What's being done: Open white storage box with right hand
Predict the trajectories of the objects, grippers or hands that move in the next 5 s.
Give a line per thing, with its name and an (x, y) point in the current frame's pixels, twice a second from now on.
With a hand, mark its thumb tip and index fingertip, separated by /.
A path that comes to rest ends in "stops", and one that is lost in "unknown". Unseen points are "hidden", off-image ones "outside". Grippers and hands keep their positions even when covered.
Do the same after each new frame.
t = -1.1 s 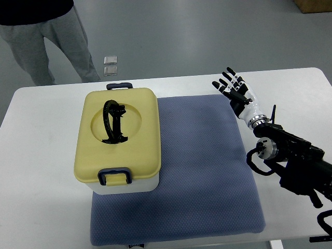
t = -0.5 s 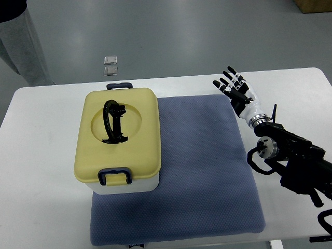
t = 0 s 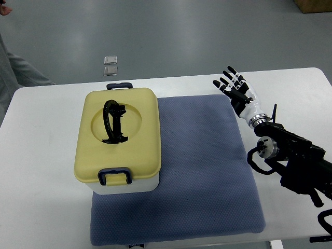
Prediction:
yellow box lid with black handle: (118, 134) (118, 134) (118, 134) (118, 134) (118, 134) (118, 134) (118, 134) (118, 134) (118, 134) (116, 132) (118, 124)
white and black robot hand: (226, 92)/(214, 82) (227, 91)/(215, 81) (214, 56)/(216, 45) (188, 30)/(198, 12) (143, 67)/(114, 36) (124, 106)/(74, 83) (122, 126)/(81, 121) (125, 131)/(93, 129) (122, 125)/(101, 127) (122, 121)/(103, 125) (125, 112)/(109, 117)

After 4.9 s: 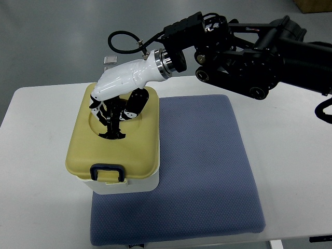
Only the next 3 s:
yellow box lid with black handle: (114, 130) (138, 96) (177, 107) (214, 117) (208, 128) (205, 134) (205, 135)
white and black robot hand: (121, 118)/(105, 124) (147, 82)/(132, 85) (186, 94)/(172, 94) (224, 106)/(211, 104) (218, 119)/(205, 117) (214, 131)/(194, 119) (213, 139)/(182, 109)

